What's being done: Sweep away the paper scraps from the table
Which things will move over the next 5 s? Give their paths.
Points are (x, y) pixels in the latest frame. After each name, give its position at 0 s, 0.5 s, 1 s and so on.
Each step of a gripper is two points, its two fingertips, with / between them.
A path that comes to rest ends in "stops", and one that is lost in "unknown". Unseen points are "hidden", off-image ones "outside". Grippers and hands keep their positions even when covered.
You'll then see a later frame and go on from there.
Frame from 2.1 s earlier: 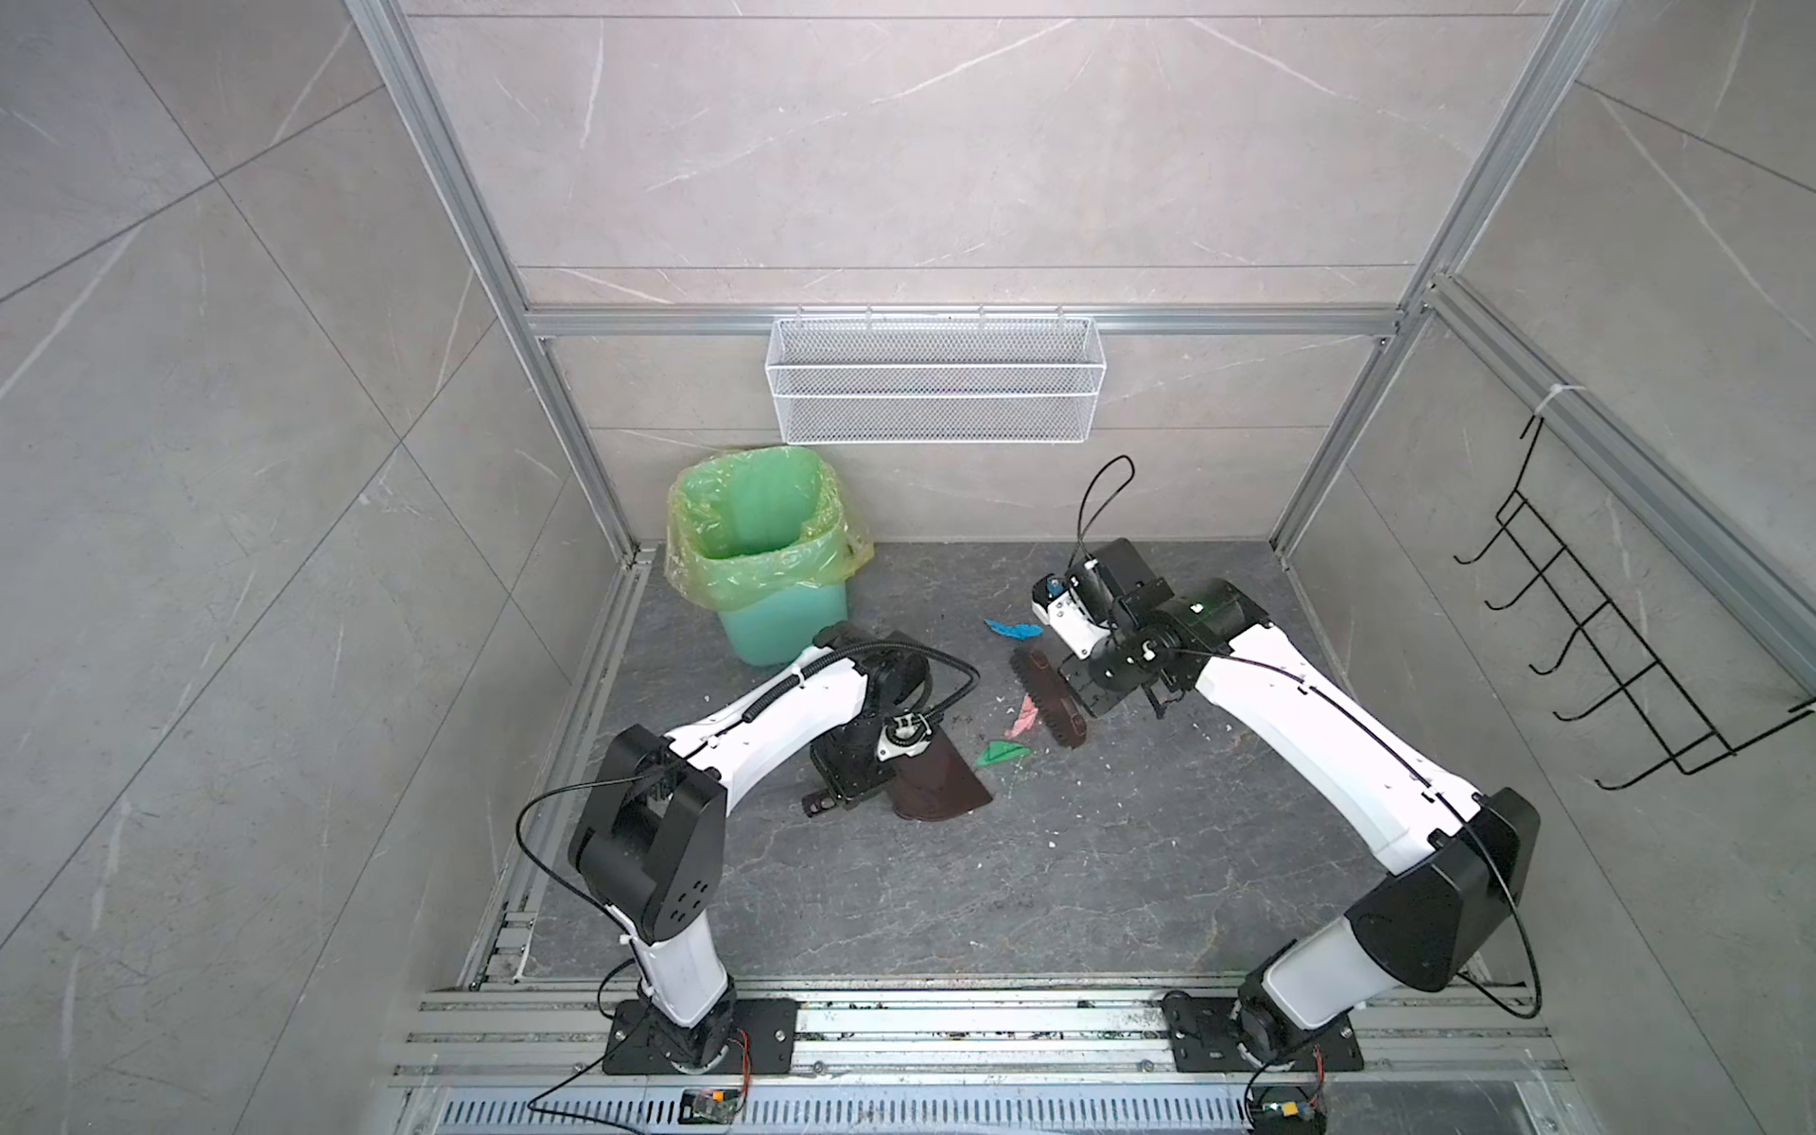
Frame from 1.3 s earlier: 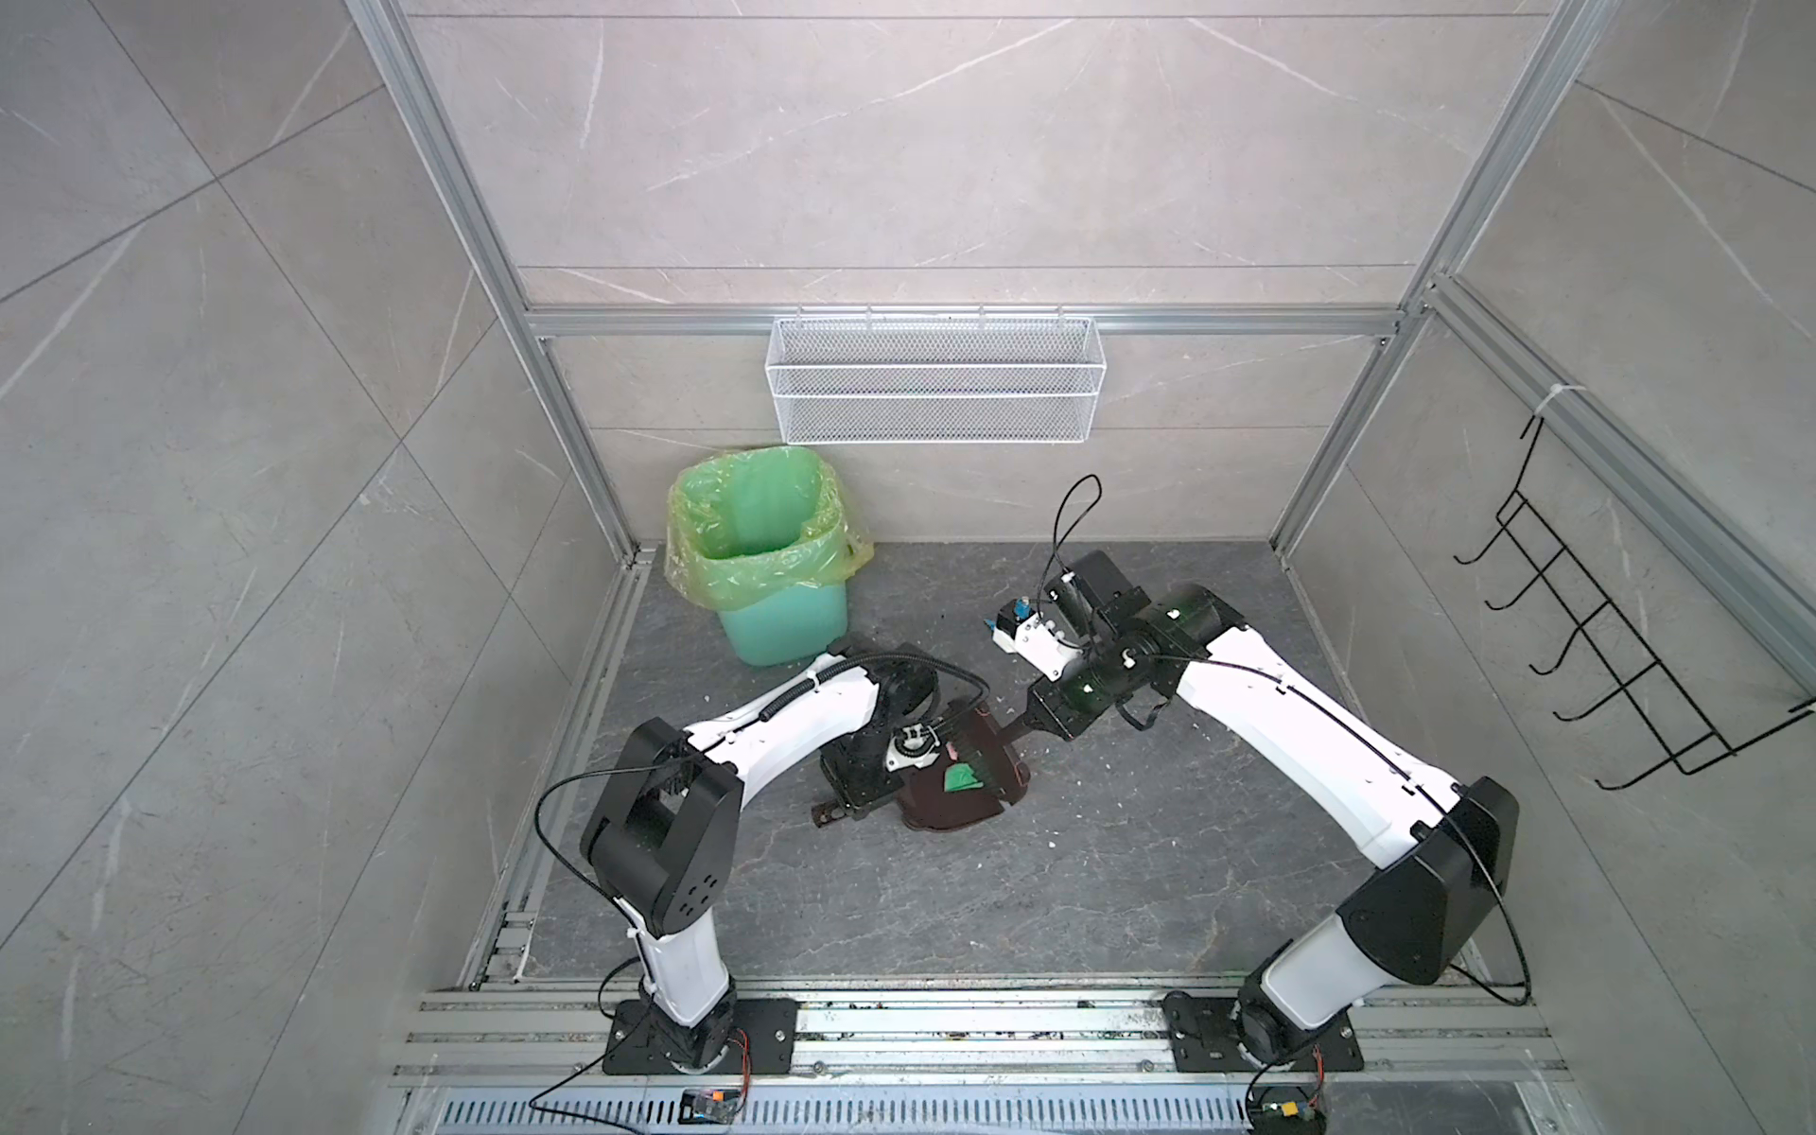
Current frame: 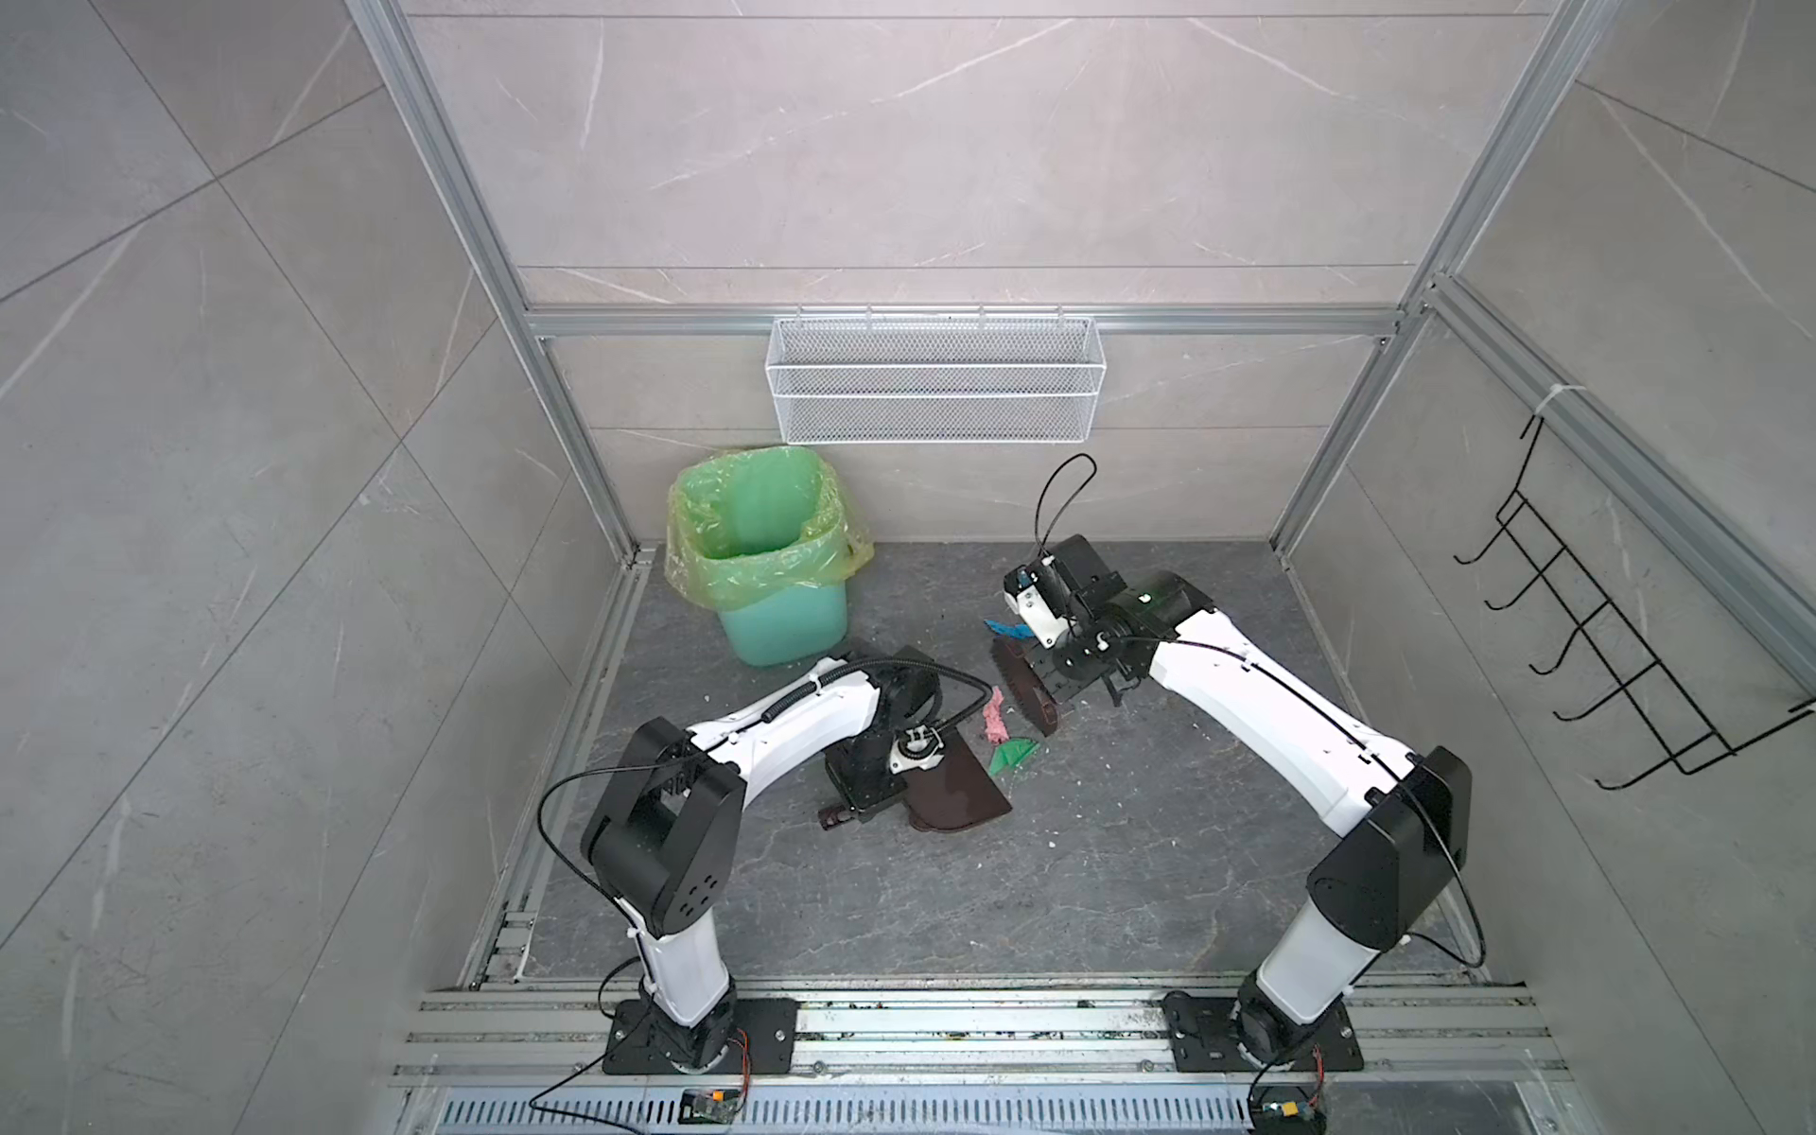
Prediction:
brown hand brush: (1039, 681) (1050, 691) (1062, 698) (1053, 726) (1004, 769) (1016, 712) (1024, 675) (999, 716) (1003, 721) (1034, 694) (1060, 671)
pink paper scrap: (993, 715) (993, 715) (993, 715) (992, 721) (987, 735) (965, 741) (973, 738) (963, 755) (957, 764) (960, 759) (959, 741)
green paper scrap: (1010, 755) (1014, 760) (1017, 767) (999, 781) (950, 812) (950, 806) (973, 800) (978, 798) (977, 799) (980, 797) (980, 781)
robot's right gripper: (1045, 674)/(1058, 665) (1041, 680)/(1055, 671) (1059, 683)/(1073, 673) (1072, 715)/(1085, 705) (1028, 745)/(1040, 735) (1037, 697)/(1050, 687) (1026, 667)/(1038, 657) (1015, 698)/(1026, 687) (1010, 716)/(1020, 705) (1031, 705)/(1042, 694) (1089, 660)/(1104, 653)

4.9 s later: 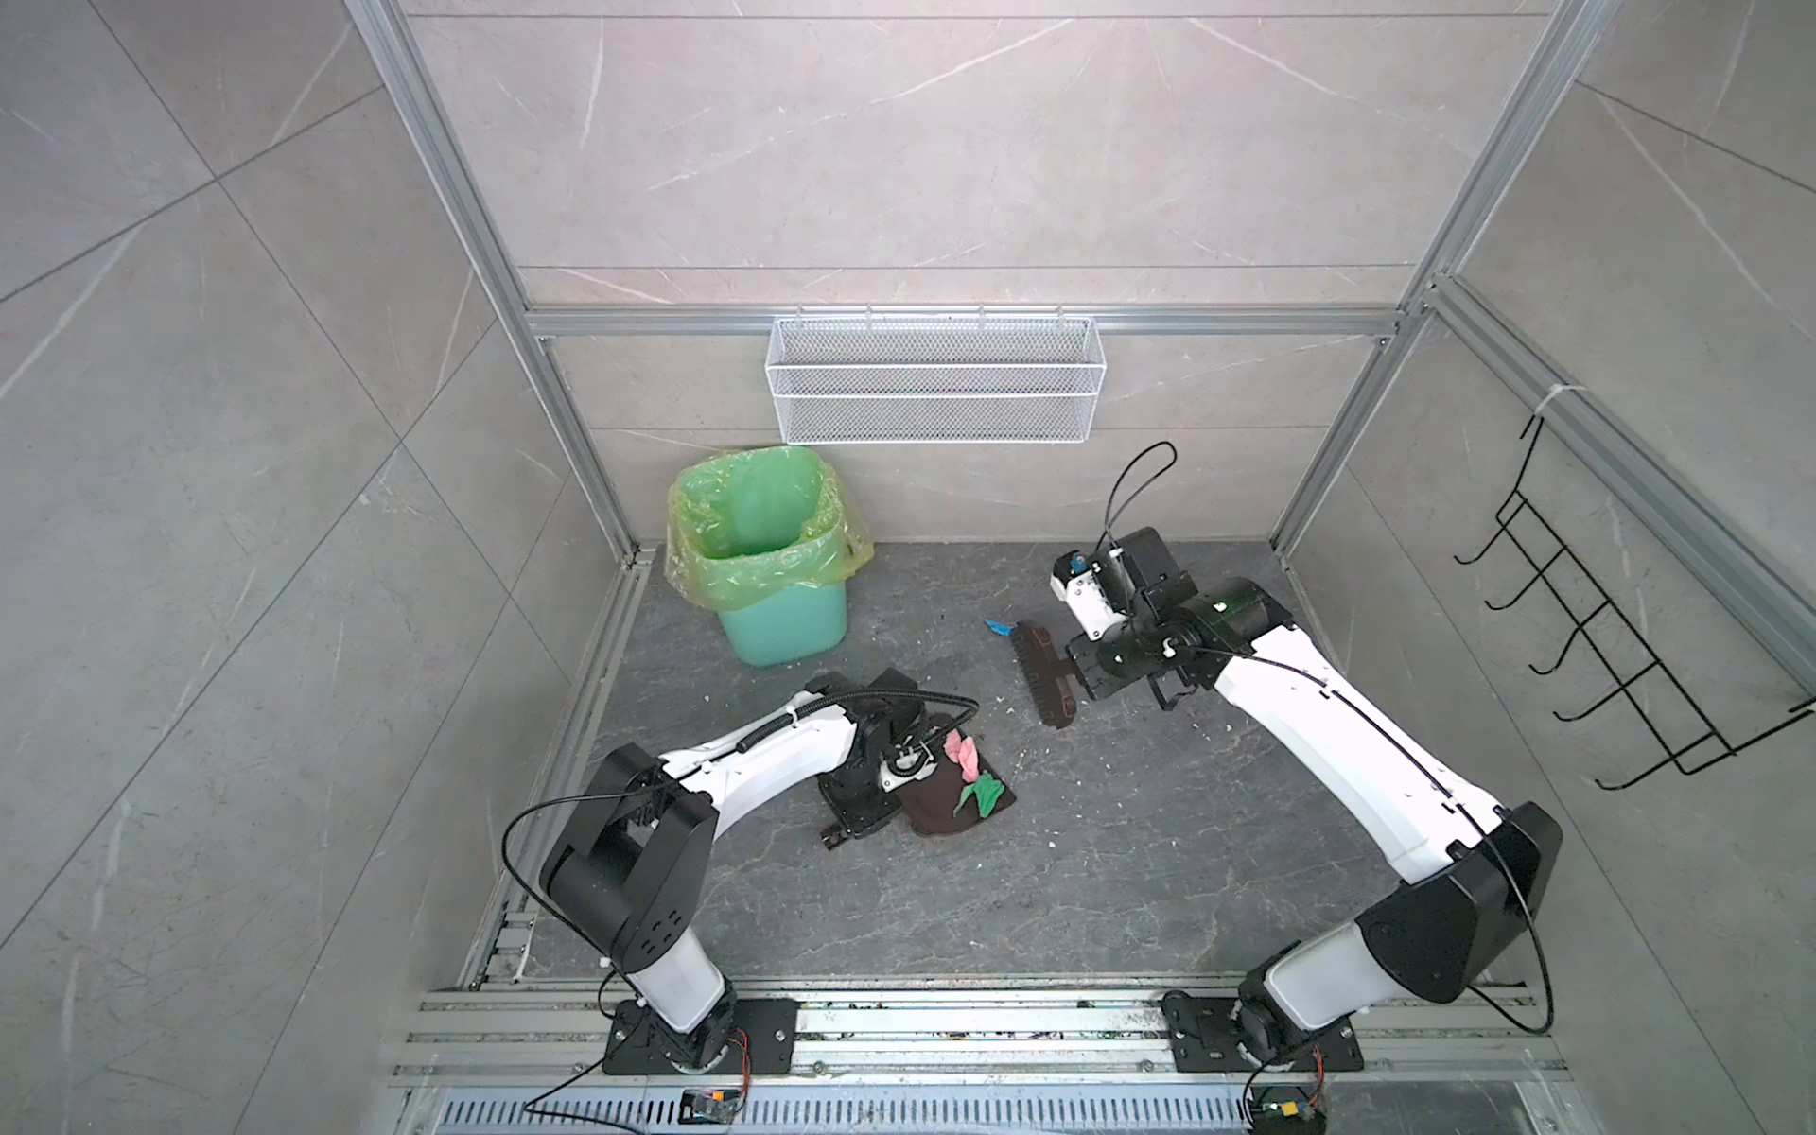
brown dustpan: (934, 786) (926, 722) (918, 658) (863, 564) (795, 515) (746, 505) (713, 505) (711, 464) (717, 454) (708, 454) (743, 482)
brown hand brush: (1058, 672) (1066, 663) (1074, 654) (1067, 657) (1064, 664) (1068, 667) (1074, 667) (1075, 667) (1073, 662) (1078, 651) (1095, 636)
pink paper scrap: (962, 755) (949, 686) (935, 616) (870, 523) (798, 478) (750, 475) (719, 481) (774, 482) (791, 519) (779, 530) hidden
green paper scrap: (982, 794) (974, 727) (966, 659) (907, 556) (837, 503) (783, 496) (741, 499) (766, 508) (782, 522) hidden hidden
robot's left gripper: (856, 816)/(867, 831) (863, 789)/(874, 804) (847, 718)/(860, 732) (788, 611)/(804, 623) (734, 575)/(751, 586) (648, 576)/(668, 585) (617, 556)/(636, 568) (630, 527)/(646, 542) (652, 498)/(663, 516) (634, 498)/(645, 517) (659, 547)/(676, 561)
robot's right gripper: (1077, 666)/(1092, 658) (1109, 654)/(1125, 649) (1100, 652)/(1115, 646) (1087, 653)/(1102, 648) (1085, 664)/(1100, 659) (1094, 667)/(1110, 662) (1103, 670)/(1119, 666) (1103, 670)/(1119, 665) (1101, 665)/(1116, 661) (1102, 660)/(1118, 656) (1116, 644)/(1132, 639)

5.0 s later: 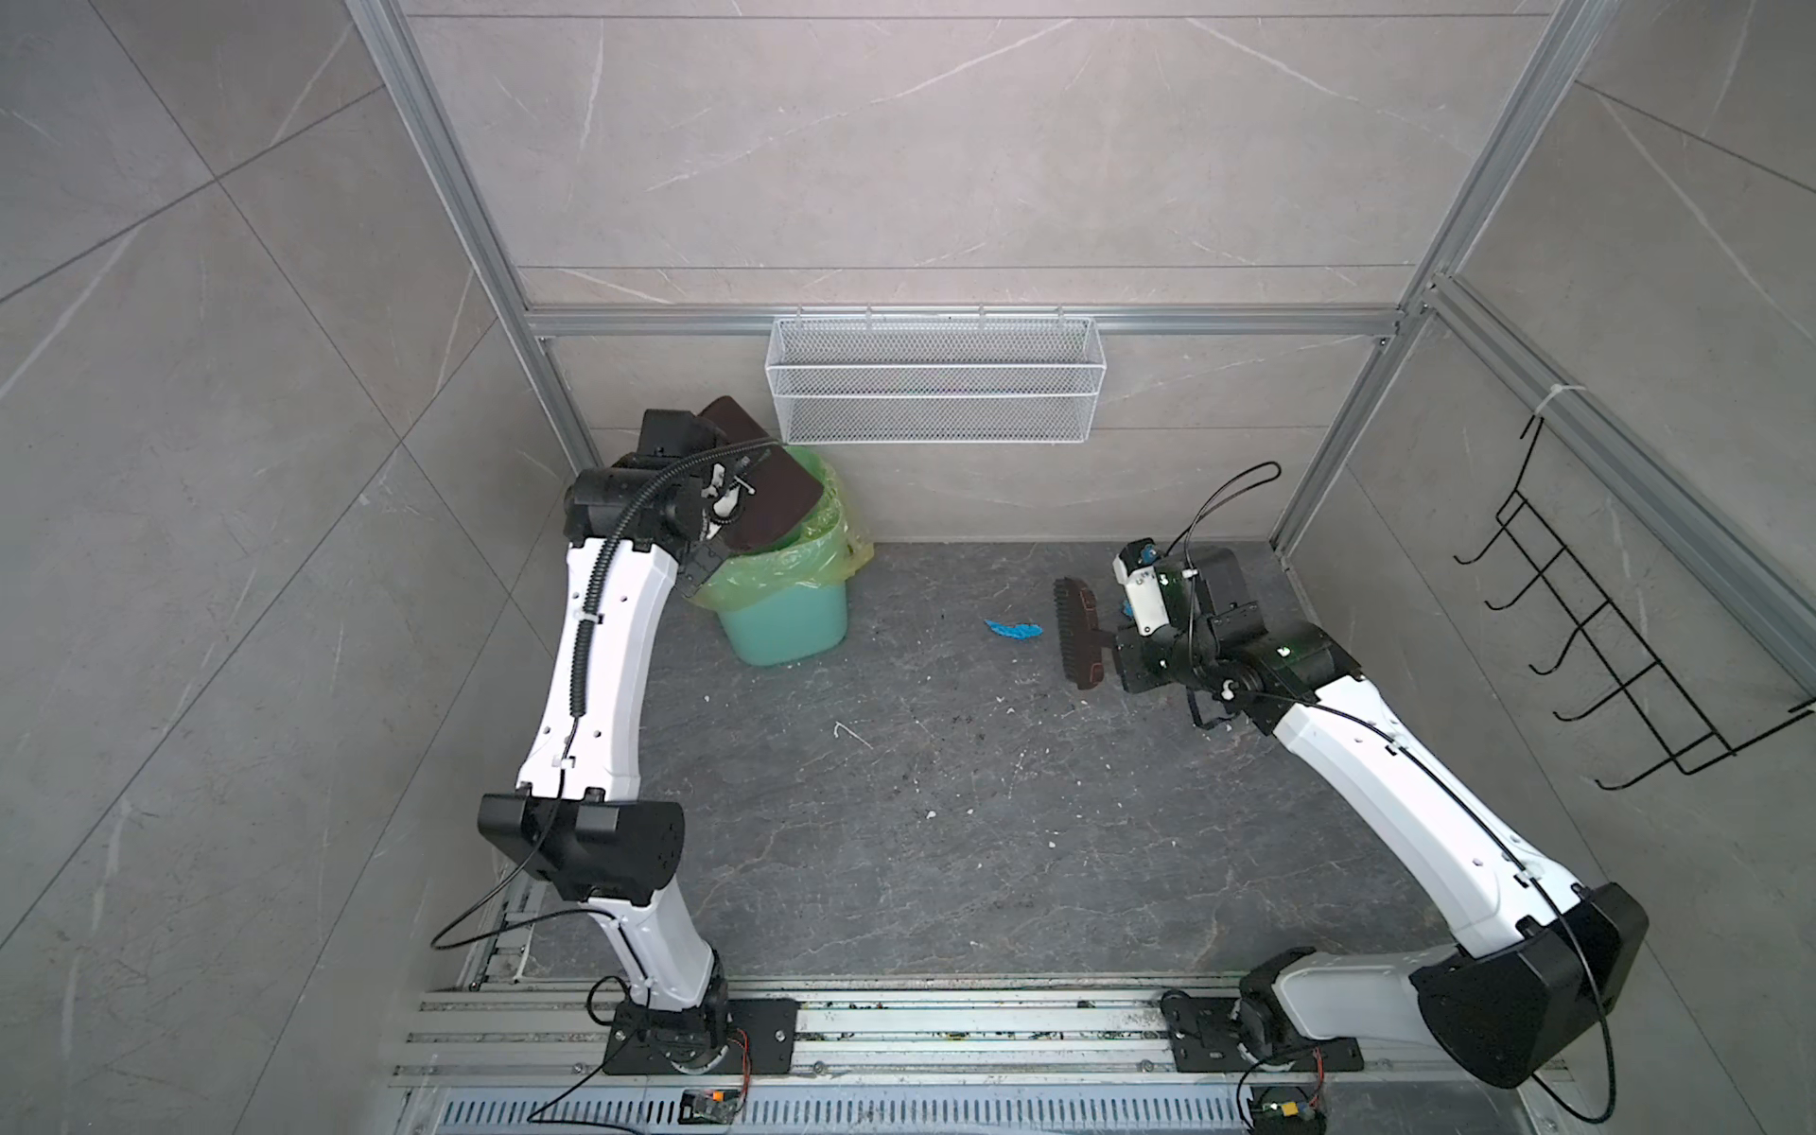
brown dustpan: (743, 482) (849, 590) (890, 676) (902, 712) (909, 736) (918, 741) (926, 747) (928, 752) stops
brown hand brush: (1095, 636) (1065, 593) (1068, 585) (1048, 602) (1021, 623) (1011, 657) (1008, 659) (1033, 647) (982, 707) (993, 684) (1099, 613)
blue paper scrap: (1013, 630) (1013, 630) (1013, 630) (1007, 642) (1000, 658) (987, 691) (971, 725) (968, 732) (948, 743) (934, 755) (934, 755)
robot's left gripper: (659, 547)/(676, 561) (765, 658)/(781, 672) (808, 735)/(822, 748) (841, 766)/(855, 777) (843, 781)/(856, 791) (851, 783)/(864, 794) (860, 791)/(873, 803) stops
robot's right gripper: (1116, 644)/(1132, 639) (1083, 601)/(1099, 597) (1075, 591)/(1089, 583) (1055, 593)/(1065, 581) (1028, 629)/(1035, 616) (1022, 659)/(1030, 645) (1019, 671)/(1027, 657) (1044, 651)/(1054, 637) (1001, 697)/(1012, 684) (1004, 684)/(1015, 672) (1109, 597)/(1123, 588)

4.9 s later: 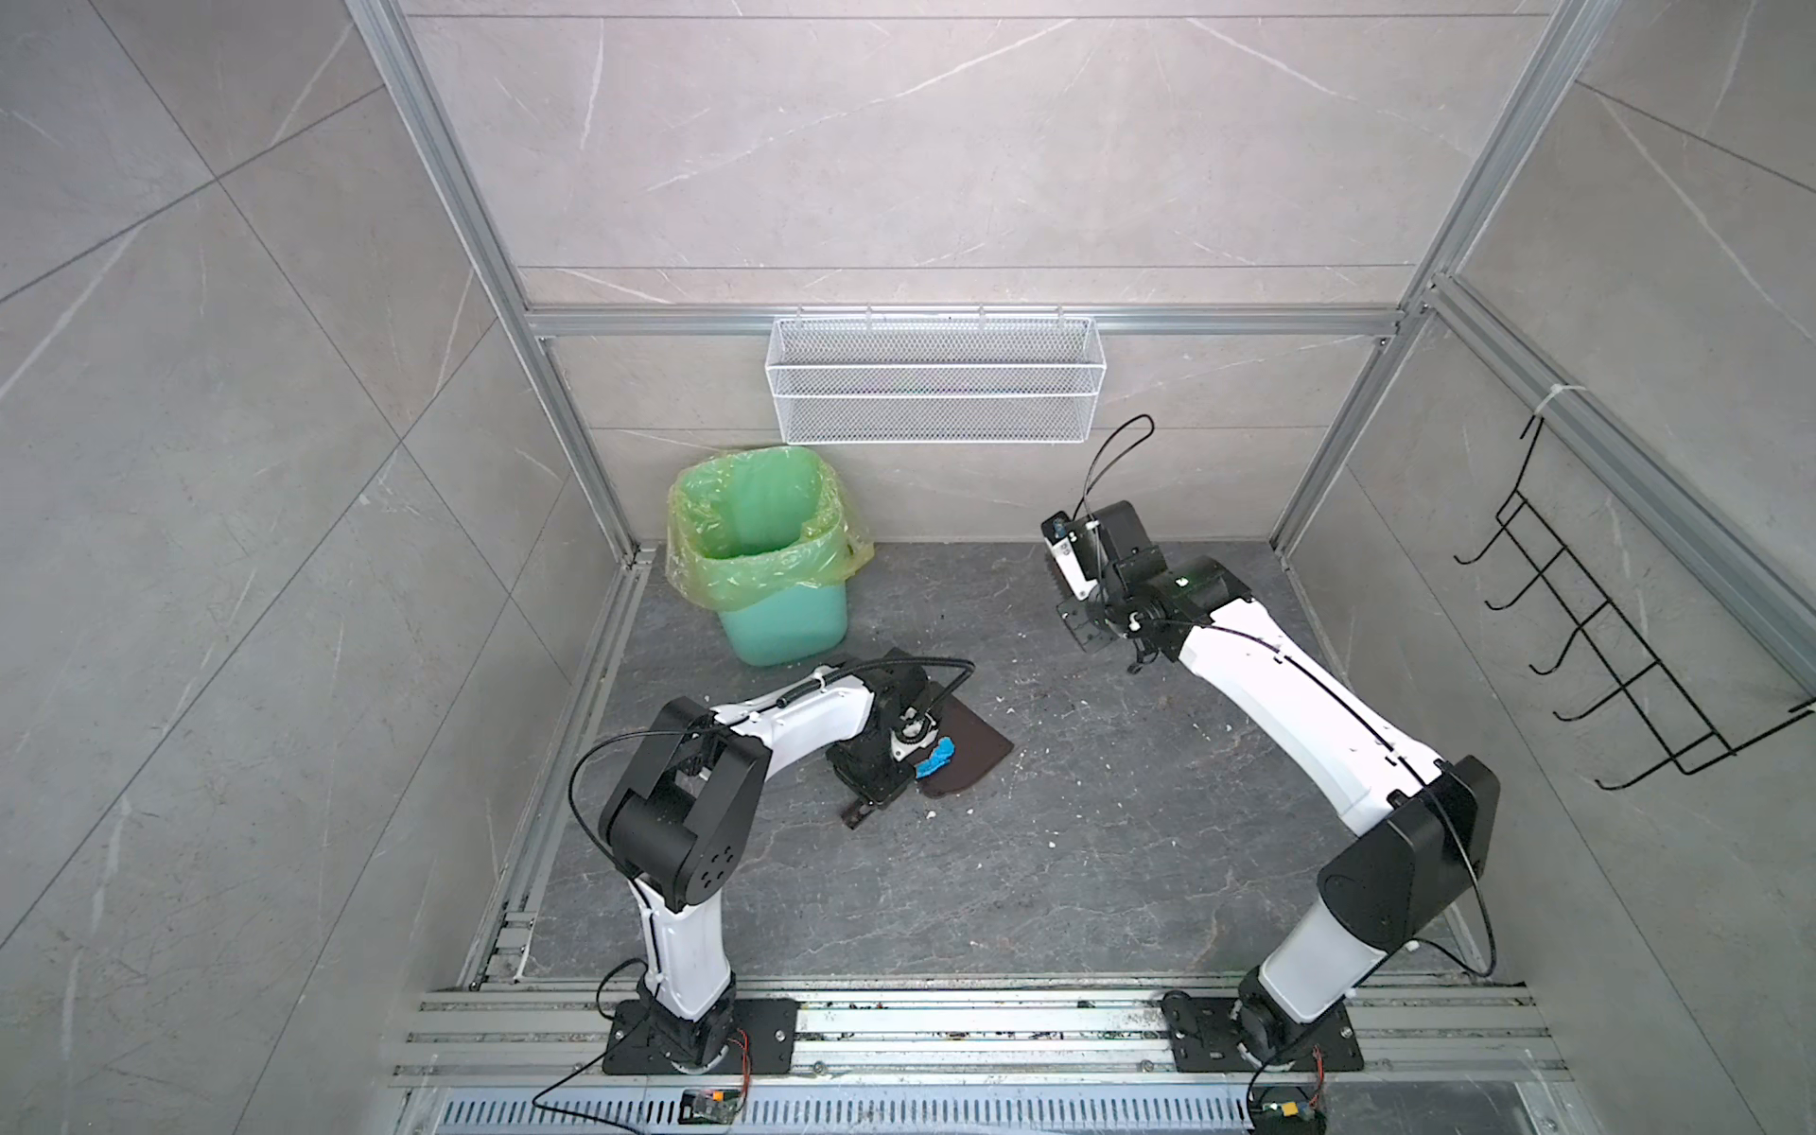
brown dustpan: (942, 749) (942, 752) (942, 754) (945, 755) (949, 753) (950, 752) (950, 752) (950, 752) (954, 740) (955, 705) (942, 651)
brown hand brush: (1093, 616) (1124, 604) (1131, 628) (1093, 651) (1056, 651) (1050, 648) (1001, 672) (989, 677) (1044, 652) (1073, 645) (1068, 653)
blue paper scrap: (934, 755) (936, 758) (936, 759) (939, 760) (943, 760) (945, 760) (945, 760) (945, 760) (947, 749) (944, 714) (928, 660)
long blue paper scrap: hidden hidden hidden hidden (1011, 682) (1002, 684) (974, 708) (955, 729) (957, 718) (957, 684) (940, 627)
robot's left gripper: (871, 794)/(883, 805) (872, 796)/(884, 807) (871, 798)/(883, 810) (875, 798)/(887, 810) (877, 797)/(889, 809) (880, 796)/(892, 808) (880, 795)/(892, 807) (878, 797)/(890, 809) (878, 784)/(891, 796) (881, 742)/(893, 755) (860, 698)/(874, 711)
robot's right gripper: (1087, 607)/(1102, 597) (1139, 604)/(1151, 594) (1126, 624)/(1137, 614) (1084, 648)/(1096, 637) (1054, 658)/(1067, 648) (1066, 650)/(1078, 639) (1004, 669)/(1014, 659) (1011, 673)/(1023, 663) (1076, 644)/(1090, 637) (1095, 644)/(1110, 639) (1089, 652)/(1104, 647)

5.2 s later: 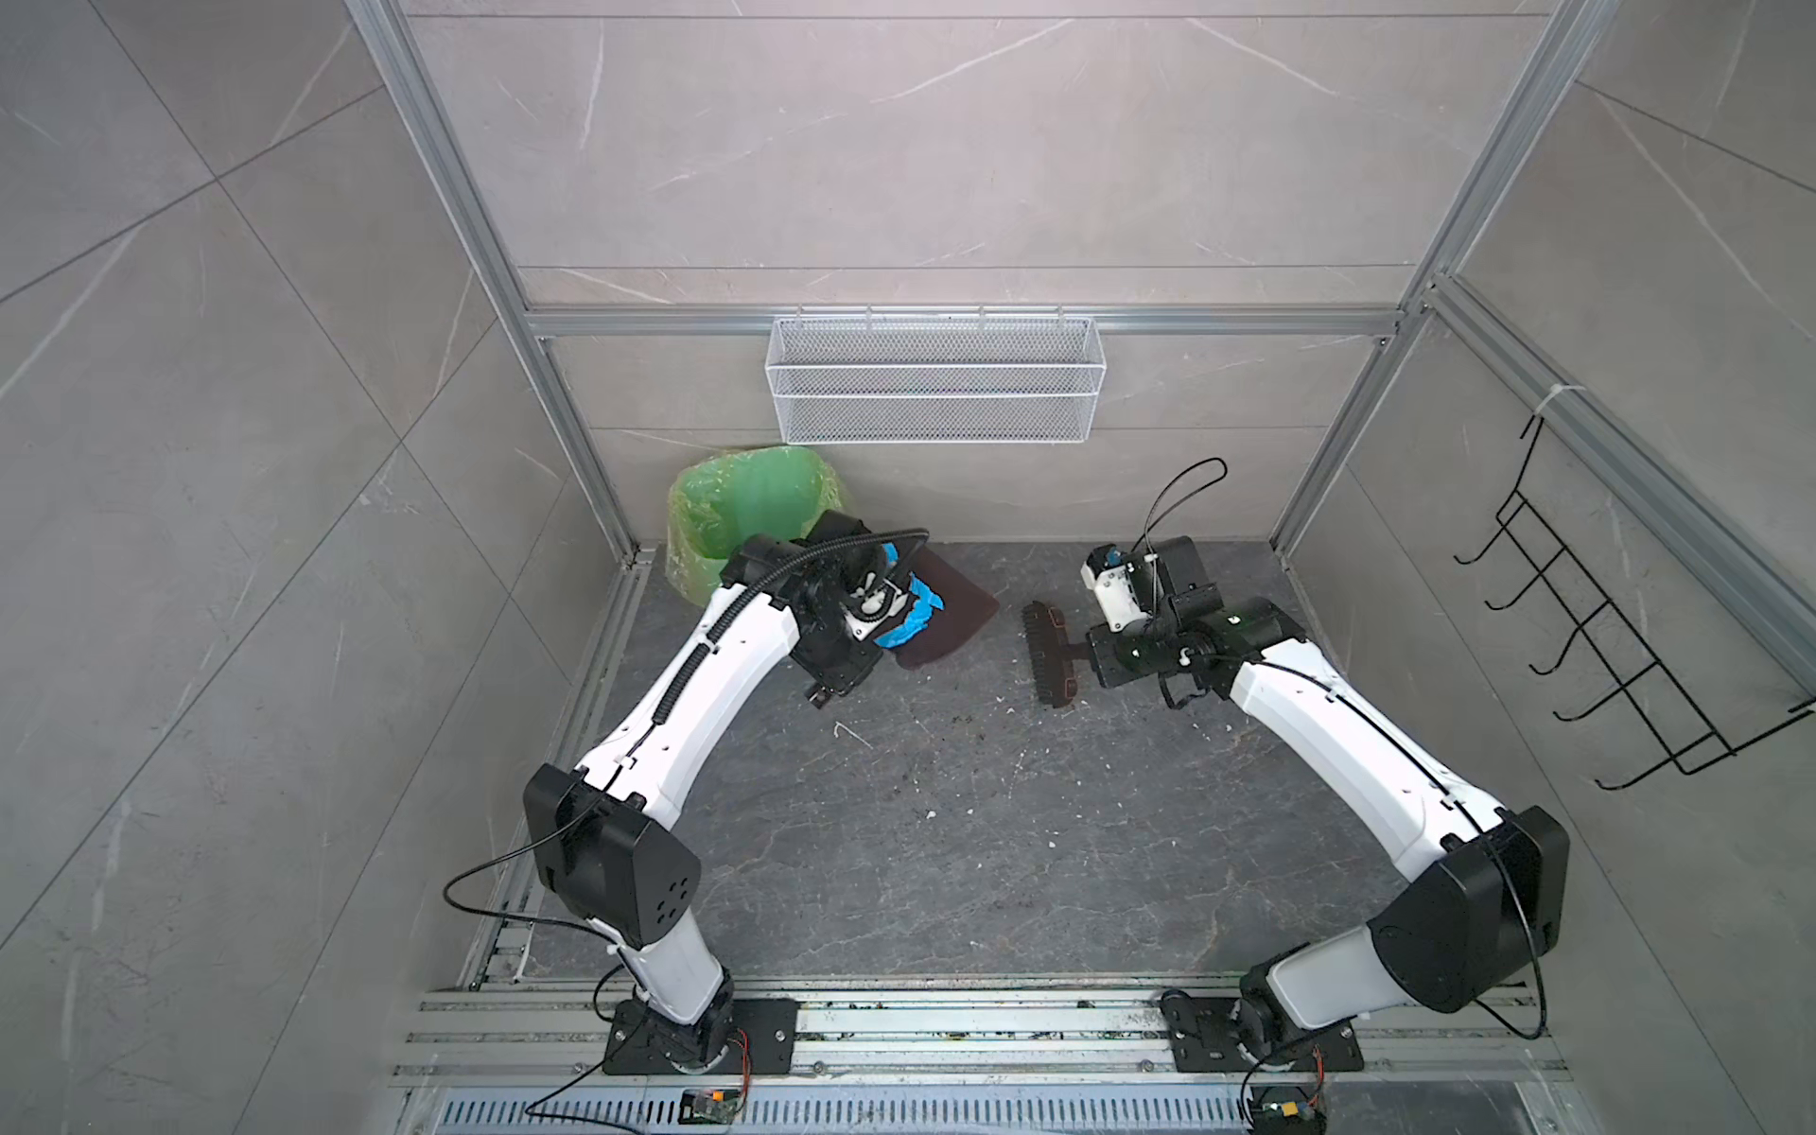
brown dustpan: (919, 613) (828, 562) (746, 499) (714, 483) (699, 454) (703, 438) (704, 421) (699, 413) (716, 462) (740, 474) (836, 543)
blue paper scrap: (905, 624) (817, 576) (741, 514) (721, 515) (718, 510) (734, 495) (746, 475) (747, 465) (761, 542) hidden hidden
long blue paper scrap: (914, 582) (820, 531) (749, 474) (731, 494) (729, 502) (742, 488) (751, 469) (754, 459) (775, 533) hidden hidden
robot's left gripper: (836, 666)/(850, 679) (752, 626)/(768, 636) (675, 563)/(694, 572) (624, 534)/(640, 548) (604, 498)/(617, 516) (622, 452)/(630, 471) (621, 444)/(627, 463) (612, 420)/(617, 440) (633, 475)/(635, 495) (621, 464)/(628, 484) (704, 537)/(717, 556)

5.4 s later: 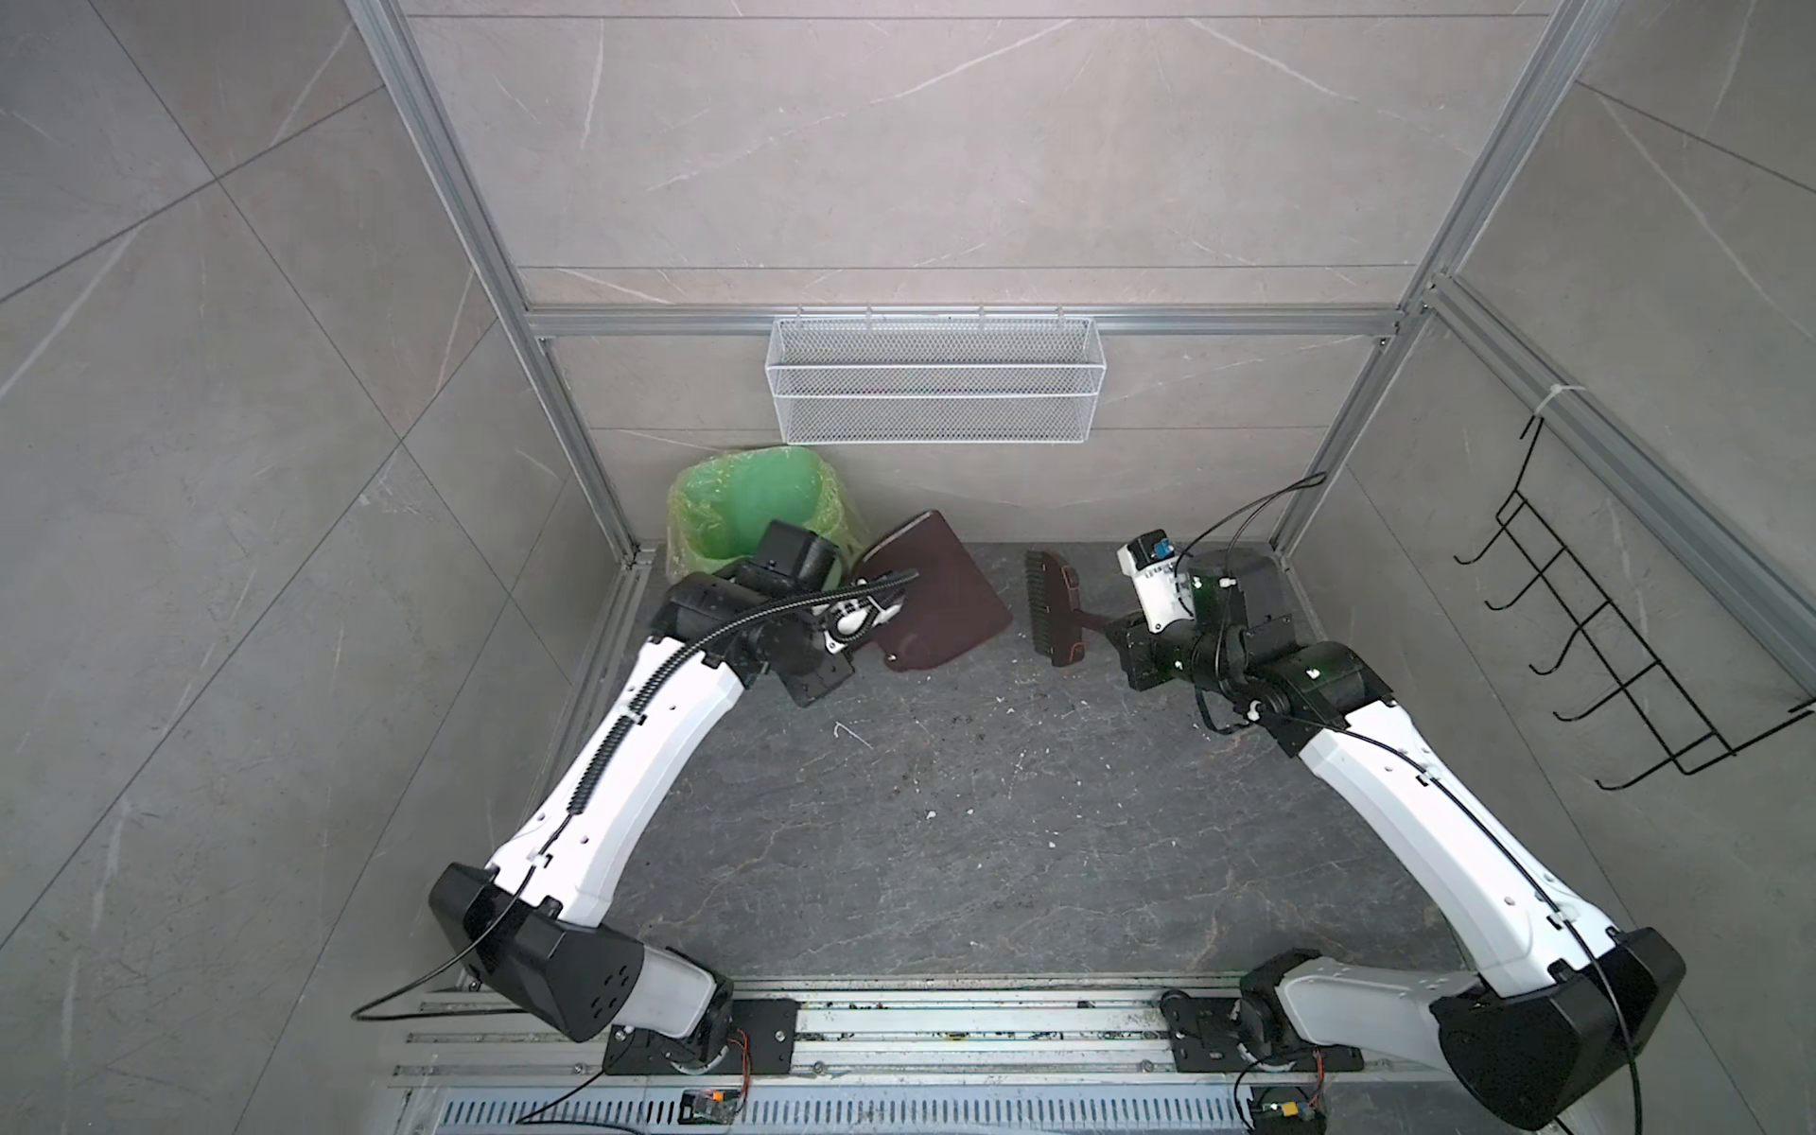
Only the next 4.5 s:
brown dustpan: (914, 599) (948, 650) (971, 699) (974, 712) stops
brown hand brush: (1075, 613) (1093, 590) (1102, 593) (1104, 595) (1104, 596) (1104, 596) (1090, 607) (1033, 636) (1010, 667) (993, 695)
robot's left gripper: (820, 647)/(831, 664) (881, 708)/(896, 719) (912, 746)/(926, 756) (914, 754)/(927, 764) (908, 760)/(921, 771) (905, 749)/(925, 768) (884, 702)/(918, 729) (767, 703)/(838, 722) (752, 713)/(825, 729) (736, 714)/(812, 729)
robot's right gripper: (1108, 630)/(1123, 624) (1123, 615)/(1140, 609) (1130, 616)/(1147, 610) (1132, 618)/(1149, 612) (1132, 618)/(1149, 612) (1132, 618)/(1149, 612) (1126, 622)/(1142, 614) (1051, 654)/(1062, 640) (1025, 685)/(1031, 669) (1000, 720)/(1004, 705)

